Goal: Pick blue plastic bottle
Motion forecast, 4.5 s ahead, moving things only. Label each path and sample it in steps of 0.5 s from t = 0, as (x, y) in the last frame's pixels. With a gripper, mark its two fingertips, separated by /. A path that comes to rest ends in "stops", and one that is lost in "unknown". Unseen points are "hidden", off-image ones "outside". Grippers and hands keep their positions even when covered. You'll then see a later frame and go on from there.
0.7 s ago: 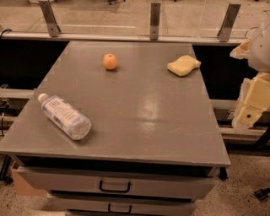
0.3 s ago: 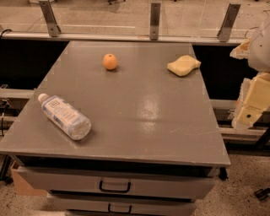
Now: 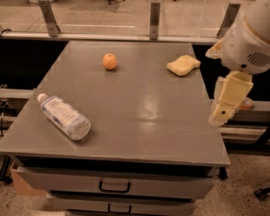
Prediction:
clear plastic bottle with blue label: (65, 117) (65, 117) (65, 117) (65, 117) (65, 117) (65, 117) (64, 115) (62, 110) (66, 84) (70, 63)
robot gripper: (216, 124)/(212, 120) (152, 125)/(150, 120) (119, 128)/(117, 122) (91, 134)/(90, 127) (58, 141)/(61, 131) (41, 140)/(48, 129) (44, 131)/(54, 118) (46, 119)/(57, 105) (52, 92)/(60, 77) (57, 70)/(63, 54)

